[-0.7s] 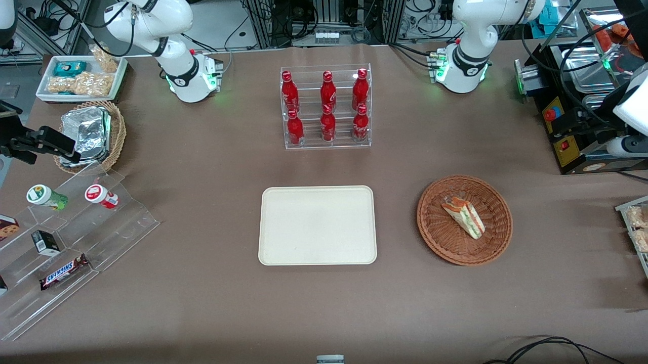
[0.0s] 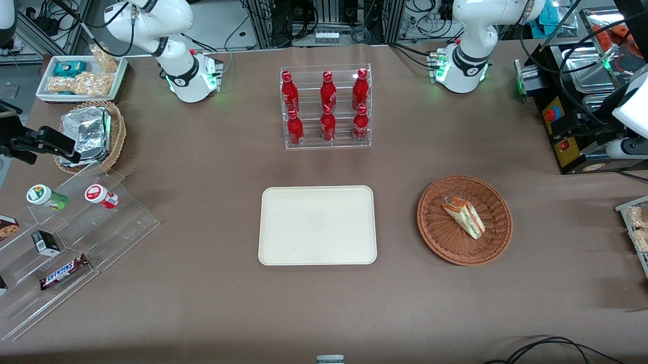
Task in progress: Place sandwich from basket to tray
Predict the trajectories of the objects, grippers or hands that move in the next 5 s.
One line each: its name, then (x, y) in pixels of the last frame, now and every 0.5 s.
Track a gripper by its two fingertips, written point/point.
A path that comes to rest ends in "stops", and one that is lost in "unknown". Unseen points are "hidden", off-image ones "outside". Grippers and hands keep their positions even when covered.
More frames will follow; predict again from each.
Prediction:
wrapped triangular sandwich: (464, 216) (464, 216) (464, 216) (464, 216) (464, 216) (466, 214) (461, 215) (402, 229) (332, 234) (310, 230) (310, 230)
gripper: (552, 141)/(595, 141) (540, 147)/(582, 147) (480, 179)/(515, 175) (464, 203)/(487, 188) (463, 221)/(476, 198) (459, 222)/(466, 210) (465, 212)/(468, 209) (403, 222)/(406, 221) (328, 220)/(331, 220) (310, 218)/(313, 218) (310, 222)/(313, 222)

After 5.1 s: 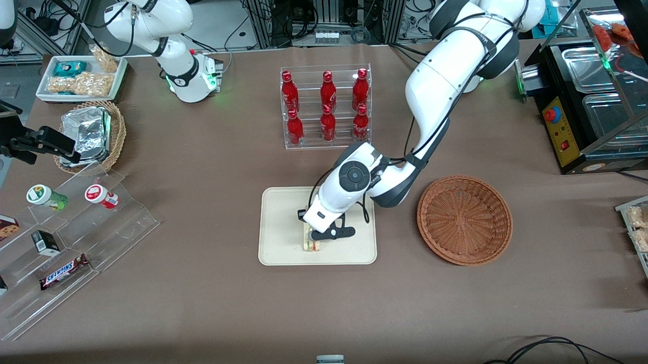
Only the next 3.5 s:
gripper: (310, 222)/(313, 222) (298, 221)/(317, 218) (317, 207)/(348, 202) (387, 196)/(420, 185) (456, 184)/(491, 174) (510, 156)/(549, 151) (563, 138)/(608, 136) (565, 149)/(611, 147)

